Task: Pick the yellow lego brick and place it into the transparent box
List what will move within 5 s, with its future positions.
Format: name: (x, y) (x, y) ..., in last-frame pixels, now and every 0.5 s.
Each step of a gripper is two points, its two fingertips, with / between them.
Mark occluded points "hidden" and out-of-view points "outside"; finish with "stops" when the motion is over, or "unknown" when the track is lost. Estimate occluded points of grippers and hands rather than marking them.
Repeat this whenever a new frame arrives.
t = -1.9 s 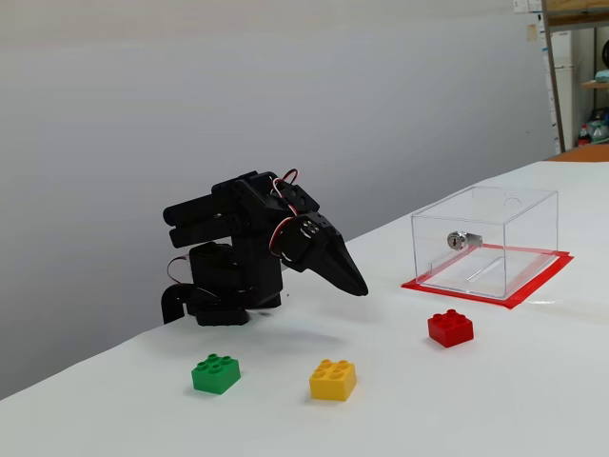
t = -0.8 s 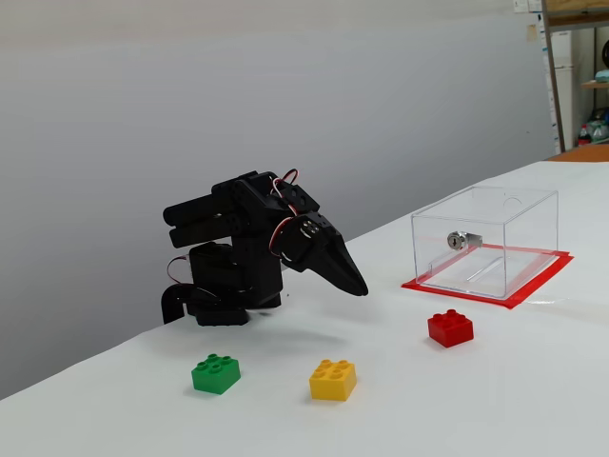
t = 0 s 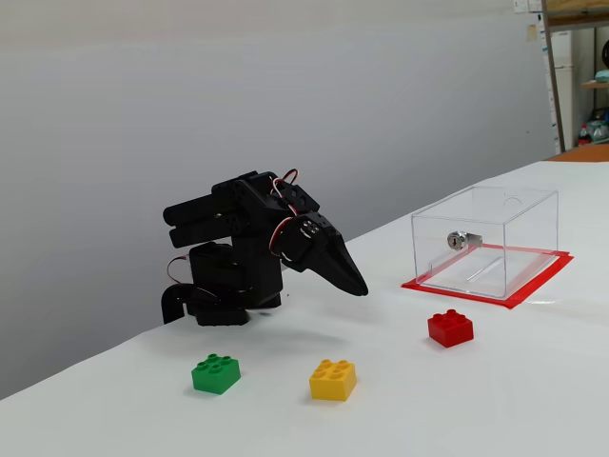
gripper: (358, 312)/(358, 312) (358, 312)/(358, 312) (358, 312)/(358, 312) (358, 302)/(358, 302) (352, 240)/(352, 240) (292, 273)/(257, 281) (288, 285)/(240, 291) (321, 313)/(291, 322) (320, 338)/(291, 354) (323, 344)/(293, 359) (327, 337)/(281, 360)

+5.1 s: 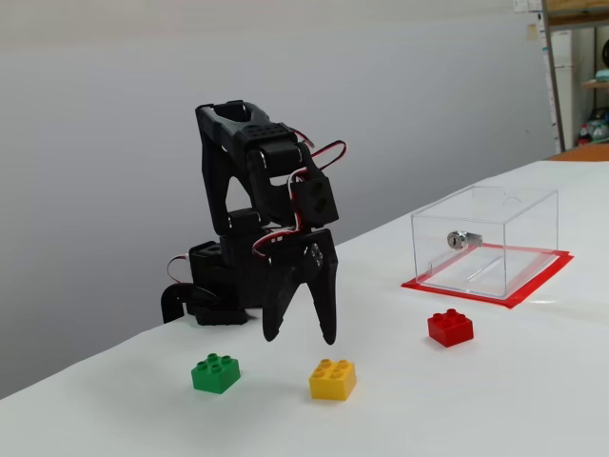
yellow lego brick: (333, 380) (330, 381) (327, 384) (327, 384) (333, 381) (359, 330) (418, 206) (439, 163) (468, 157) (487, 196) (502, 245)
gripper: (327, 341)/(282, 366) (330, 361)/(286, 395) (331, 380)/(288, 421) (332, 385)/(301, 415) (332, 387)/(320, 399) (348, 366)/(338, 377) (417, 224)/(418, 222) (435, 168)/(445, 163) (465, 169)/(478, 164) (472, 169)/(486, 164) (472, 168)/(500, 158)

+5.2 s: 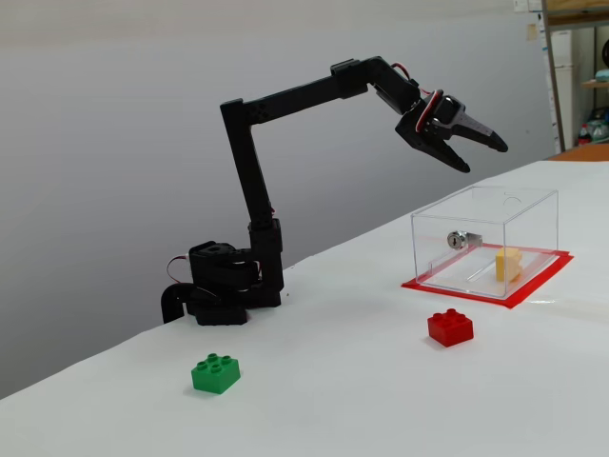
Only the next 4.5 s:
gripper: (472, 168)/(500, 158) (470, 154)/(493, 143) (407, 173)/(407, 173) (366, 240)/(366, 240) (372, 276)/(372, 276) (372, 296)/(372, 296) (367, 301)/(366, 301) (359, 311)/(359, 311) stops

